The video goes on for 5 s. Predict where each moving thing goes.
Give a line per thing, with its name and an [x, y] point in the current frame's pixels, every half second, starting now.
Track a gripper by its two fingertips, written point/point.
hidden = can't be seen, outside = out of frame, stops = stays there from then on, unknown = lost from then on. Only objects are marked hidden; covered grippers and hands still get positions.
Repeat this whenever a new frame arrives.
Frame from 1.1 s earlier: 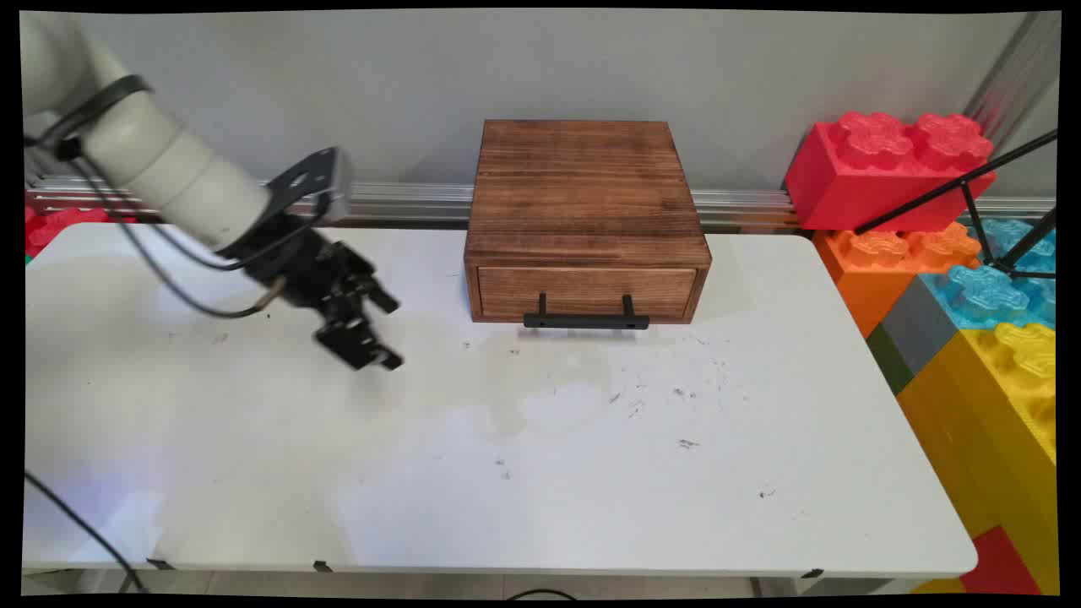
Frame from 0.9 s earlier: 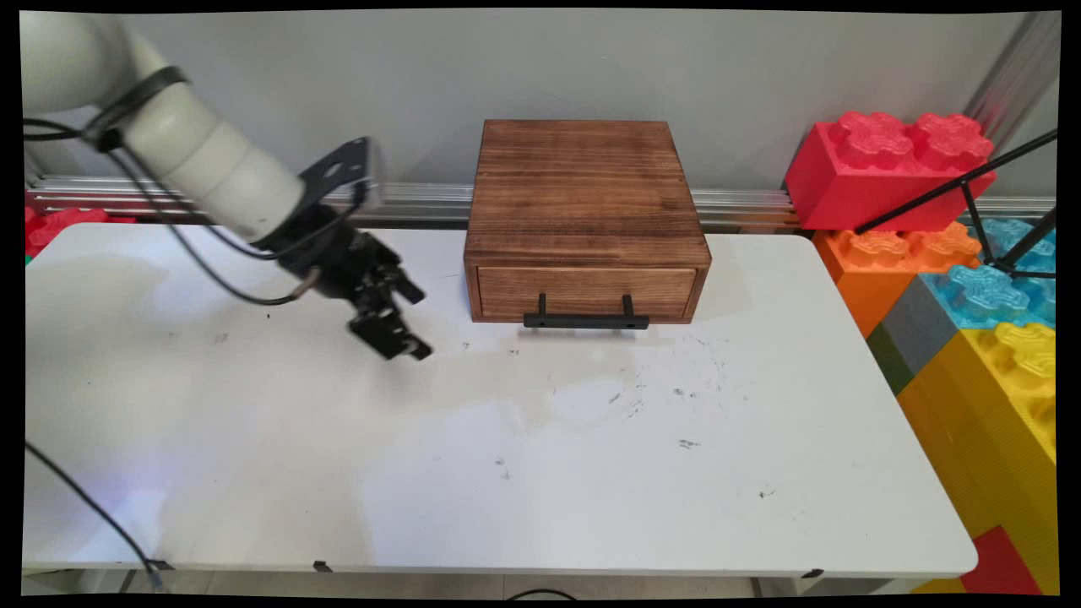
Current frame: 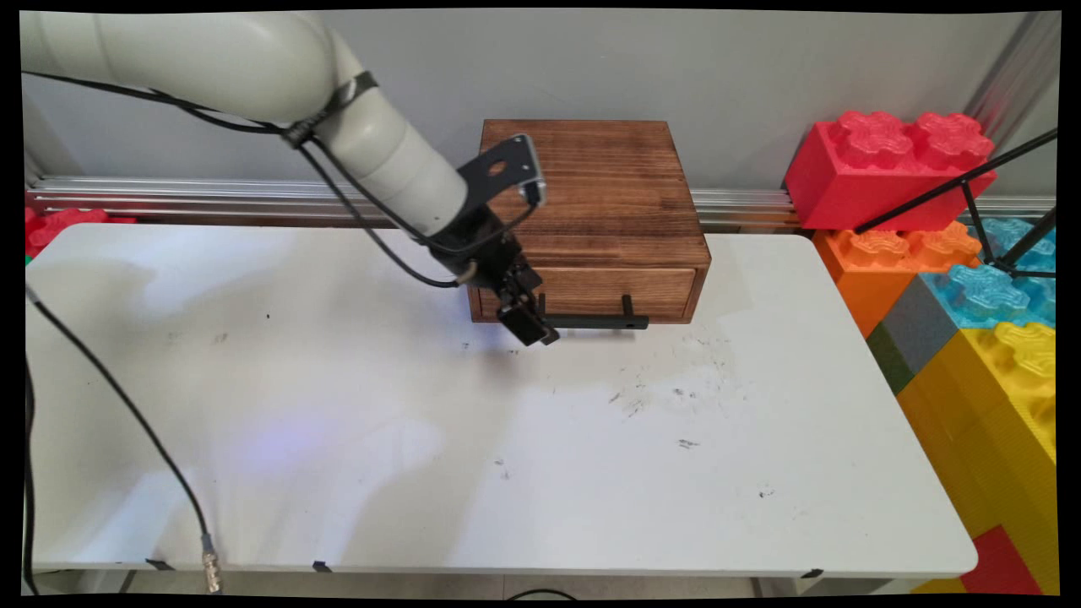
wooden drawer with black handle: [581, 230] [581, 230] [581, 230] [581, 230] [581, 230] [581, 230] [582, 234] [583, 239] [584, 252] [585, 264] [586, 277]
black robot gripper: [554, 338]/[537, 284] [577, 336]/[561, 282] [584, 344]/[570, 288] [585, 353]/[577, 297] [589, 364]/[581, 307] [592, 375]/[583, 315] [596, 382]/[587, 321] [600, 392]/[590, 329] [604, 410]/[593, 345] [610, 432]/[596, 364] [609, 454]/[596, 383]

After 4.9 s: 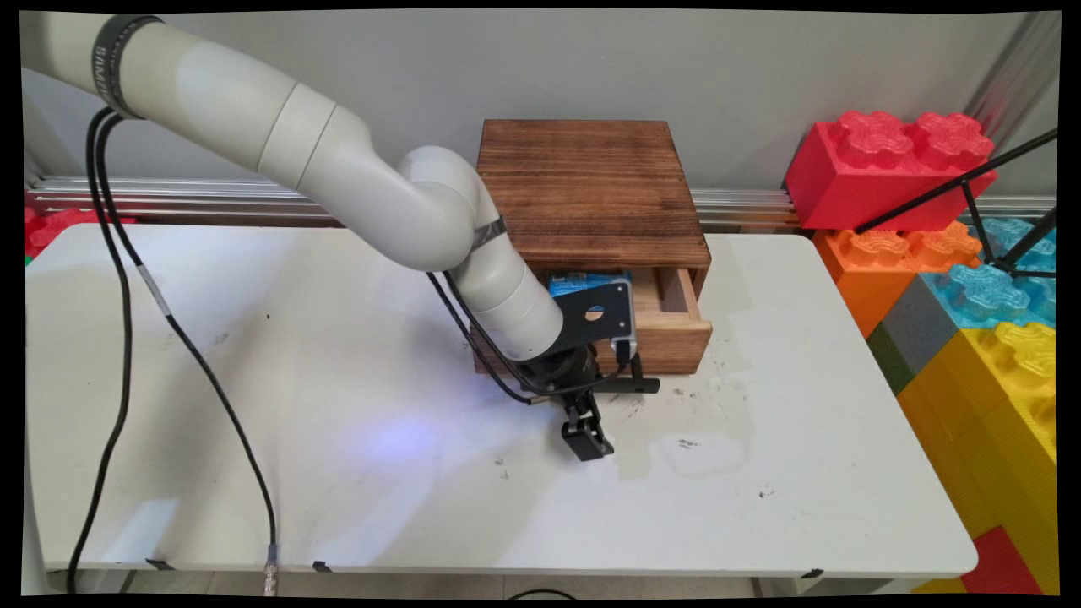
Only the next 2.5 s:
wooden drawer with black handle: [586, 275] [587, 291] [589, 305] [592, 320] [593, 335] [595, 346]
blue snack packet: [589, 289] [591, 304] [591, 319] [593, 334] [593, 347] [595, 358]
black robot gripper: [610, 451]/[596, 380] [606, 475]/[593, 400] [602, 498]/[592, 419] [603, 521]/[592, 440] [610, 543]/[598, 459] [615, 561]/[601, 475]

